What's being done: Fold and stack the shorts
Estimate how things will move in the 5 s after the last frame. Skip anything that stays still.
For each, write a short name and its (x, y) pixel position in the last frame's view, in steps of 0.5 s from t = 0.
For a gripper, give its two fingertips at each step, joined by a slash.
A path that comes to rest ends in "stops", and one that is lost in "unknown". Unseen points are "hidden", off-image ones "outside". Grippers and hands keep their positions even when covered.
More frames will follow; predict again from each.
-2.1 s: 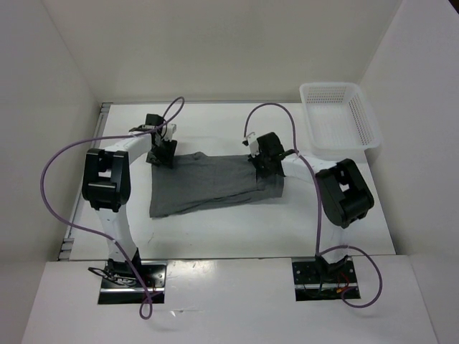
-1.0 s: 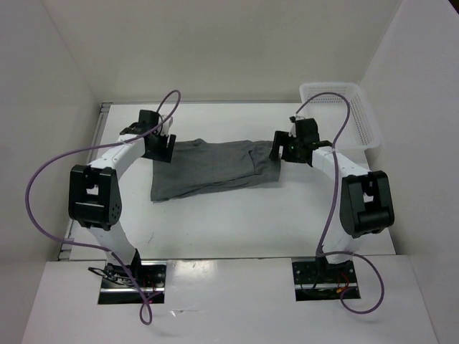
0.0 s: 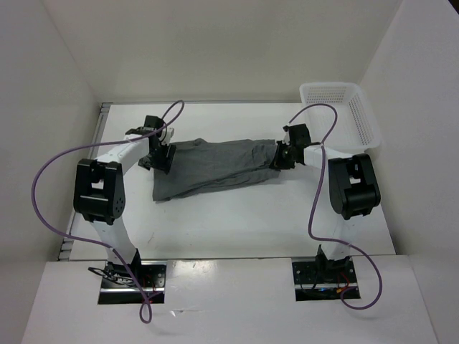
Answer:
grey shorts: (210, 167) (215, 173) (218, 174) (218, 174) (218, 174) (218, 174) (218, 174) (218, 174) (218, 176) (216, 188) (215, 190)
robot's left gripper: (151, 169)/(167, 173) (210, 161)/(223, 170) (205, 177)/(214, 184) (221, 186)/(229, 195) (224, 186)/(230, 192) (231, 190)/(234, 194) (229, 190)/(232, 194) (226, 189)/(229, 194) (226, 195)/(226, 195) (225, 206)/(225, 206) (224, 209)/(224, 209)
robot's right gripper: (272, 167)/(272, 167) (274, 171)/(274, 171) (272, 172)/(288, 168) (260, 121)/(272, 117) (253, 137)/(263, 133) (249, 138)/(259, 134) (248, 142)/(258, 138) (249, 146)/(259, 142) (245, 155)/(256, 148) (240, 161)/(250, 152) (237, 180)/(243, 167)

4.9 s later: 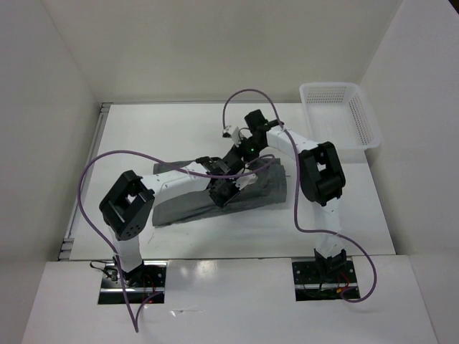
grey shorts: (215, 190) (215, 190) (213, 186) (214, 184) (215, 183) (214, 181) (212, 171) stops
robot's left gripper: (224, 208)/(224, 208) (224, 209)/(224, 209) (228, 209)/(228, 209) (231, 201)/(238, 211) (175, 188)/(186, 193) (157, 186)/(169, 189) (157, 166)/(168, 168) (156, 167)/(168, 168) (155, 168)/(166, 170) (152, 160)/(165, 163) (211, 158)/(222, 165)
robot's right gripper: (237, 174)/(244, 162) (240, 169)/(240, 169) (237, 160)/(237, 160) (234, 146)/(249, 137) (276, 154)/(290, 150) (281, 183)/(285, 182) (280, 173)/(285, 172) (275, 166)/(289, 164) (270, 177)/(282, 176) (271, 175)/(271, 175) (271, 167)/(271, 167)

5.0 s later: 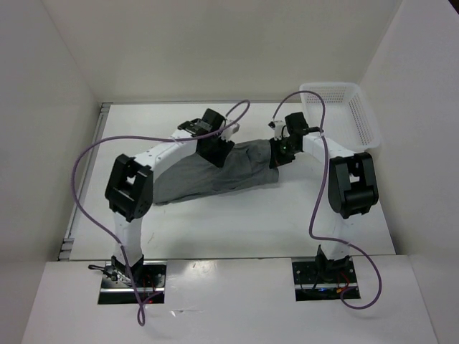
grey shorts: (212, 171) (214, 171) (214, 169) (234, 152) (243, 143) (228, 149) (222, 153) (217, 153) stops
robot's left gripper: (211, 158)/(222, 165) (220, 173)/(230, 180) (206, 146)/(218, 153) (171, 170)/(184, 173) (202, 165)/(207, 166) (208, 167)/(209, 167) (198, 167)/(201, 167) (176, 160)/(184, 161) (178, 139)/(190, 141) (183, 154)/(195, 157) (191, 159)/(194, 160)
robot's right gripper: (271, 167)/(271, 167) (271, 159)/(271, 159) (273, 155)/(273, 155) (284, 134)/(284, 134) (282, 120)/(282, 120) (230, 140)/(230, 140) (219, 150)/(219, 150) (198, 165)/(202, 158) (229, 154)/(234, 145) (221, 164)/(225, 150) (218, 162)/(220, 158)

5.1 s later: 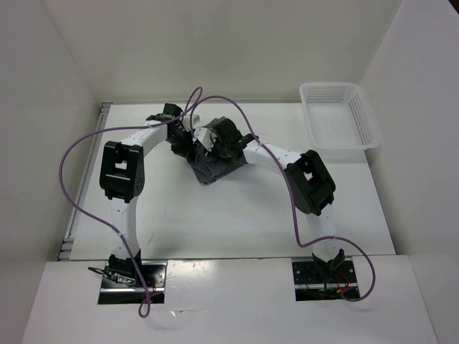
robot's left gripper: (191, 158)/(194, 159) (191, 150)/(193, 150) (191, 149)/(192, 149) (182, 144)/(193, 144) (163, 118)/(176, 119) (190, 154)/(195, 155) (188, 154)/(196, 155) (166, 127)/(180, 130) (114, 149)/(133, 148) stops
robot's right gripper: (217, 160)/(219, 155) (212, 156)/(212, 156) (199, 168)/(199, 168) (192, 183)/(194, 172) (208, 159)/(209, 157) (223, 182)/(223, 182) (227, 176)/(227, 176) (266, 115)/(268, 112) (329, 129)/(336, 128) (329, 139)/(335, 137) (326, 142)/(333, 140)

